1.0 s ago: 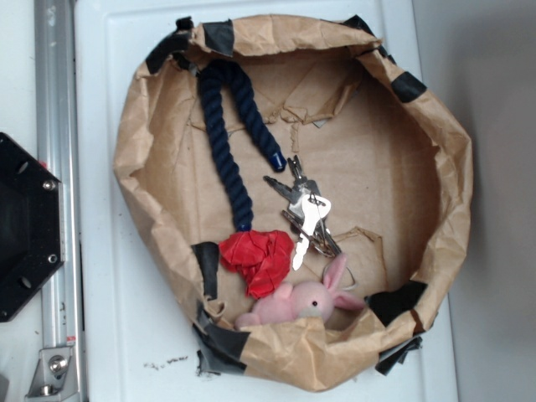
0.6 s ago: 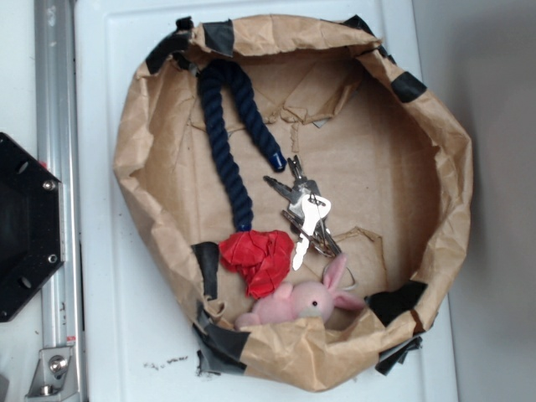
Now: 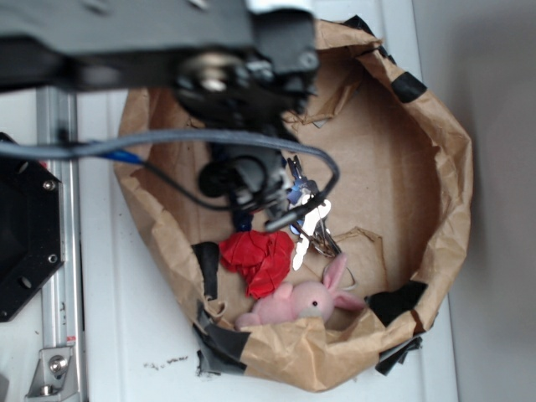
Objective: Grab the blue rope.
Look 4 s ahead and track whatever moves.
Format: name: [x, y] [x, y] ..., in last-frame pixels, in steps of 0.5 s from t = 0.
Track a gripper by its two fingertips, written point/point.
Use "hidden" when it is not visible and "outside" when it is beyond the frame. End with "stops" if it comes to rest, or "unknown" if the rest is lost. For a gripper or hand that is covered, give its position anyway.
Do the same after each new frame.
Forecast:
black robot gripper: [226, 174]/[283, 171] [224, 141]/[281, 137] [222, 107]/[278, 104] [224, 103]/[273, 100] [223, 117]/[275, 116] [233, 124]/[281, 116] [245, 132]/[284, 113] [248, 131]/[280, 113] [249, 129]/[272, 116]

